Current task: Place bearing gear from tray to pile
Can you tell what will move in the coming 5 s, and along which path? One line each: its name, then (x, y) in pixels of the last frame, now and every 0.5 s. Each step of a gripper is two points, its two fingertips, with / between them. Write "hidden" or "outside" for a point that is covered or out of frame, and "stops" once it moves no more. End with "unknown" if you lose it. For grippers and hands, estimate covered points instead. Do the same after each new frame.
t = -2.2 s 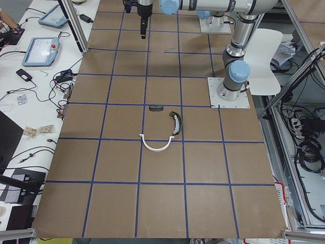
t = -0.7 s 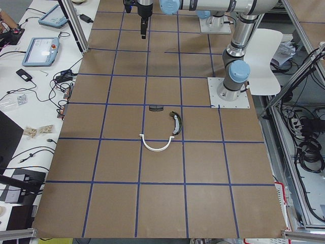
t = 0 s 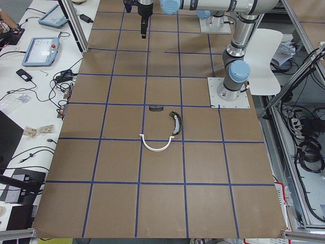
robot's left gripper: (144, 38)/(145, 28) (144, 38)/(145, 28) (144, 38)/(145, 28) (144, 38)/(145, 28) (144, 38)/(145, 28) (144, 38)/(145, 28) (144, 38)/(145, 28) (144, 39)/(145, 29) (144, 39)/(145, 29) (151, 45)/(151, 35) (159, 52)/(157, 44)
robot's right gripper: outside outside outside outside (141, 12)/(142, 11) (144, 32)/(145, 31) (150, 47)/(151, 45) (157, 53)/(157, 51) (153, 49)/(155, 43) (145, 27)/(149, 21) (147, 8)/(149, 2)

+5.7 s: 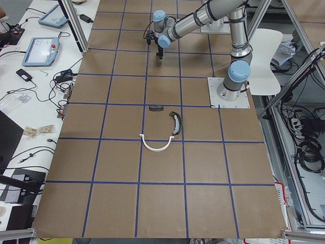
small black bearing gear: (157, 54) (157, 54) (156, 52) (154, 50) (153, 69) (152, 95) (152, 115) (155, 118) stops
robot's left gripper: (161, 59)/(160, 51) (159, 60)/(158, 53) (158, 59)/(158, 56) (154, 53)/(154, 50) (149, 62)/(148, 59) (146, 94)/(146, 91) (154, 117)/(154, 113) (154, 119)/(154, 112) (149, 99)/(150, 88) (142, 54)/(143, 44) (142, 36)/(144, 27)

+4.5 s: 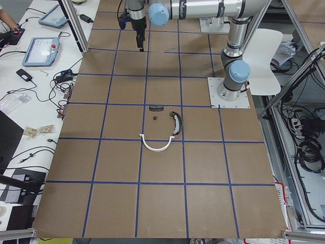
small black bearing gear: hidden hidden hidden hidden (156, 48) (157, 50) (158, 52) (159, 55) stops
robot's left gripper: (142, 53)/(143, 43) (142, 36)/(145, 27) (143, 35)/(145, 26) (143, 35)/(145, 26) (143, 35)/(145, 26) (143, 36)/(145, 26) (143, 36)/(145, 26) (143, 36)/(145, 26) (144, 37)/(145, 28) (150, 44)/(150, 36) (161, 55)/(161, 46)
robot's right gripper: outside outside (145, 6)/(146, 5) (147, 28)/(148, 26) (155, 45)/(155, 43) (159, 54)/(160, 53) (158, 54)/(159, 51) (150, 31)/(152, 25) (156, 3)/outside outside outside

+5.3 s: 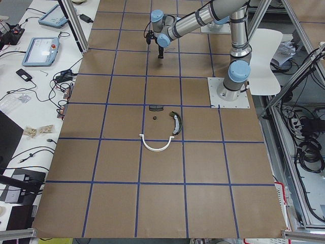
small black bearing gear: (159, 56) (159, 56) (159, 56) (158, 54) (156, 56) (150, 73) (147, 93) (151, 117) (155, 124) stops
robot's left gripper: (162, 58)/(162, 50) (161, 60)/(161, 51) (161, 59)/(161, 55) (161, 57)/(161, 55) (158, 56)/(158, 54) (149, 70)/(149, 68) (148, 99)/(148, 96) (154, 121)/(154, 118) (156, 124)/(156, 121) (152, 122)/(153, 114) (143, 98)/(144, 86)

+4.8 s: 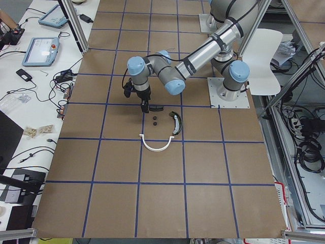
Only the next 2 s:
robot's left gripper: (147, 111)/(148, 99) (140, 77)/(140, 66) (145, 51)/(144, 41) (147, 41)/(146, 31) (150, 38)/(150, 29)

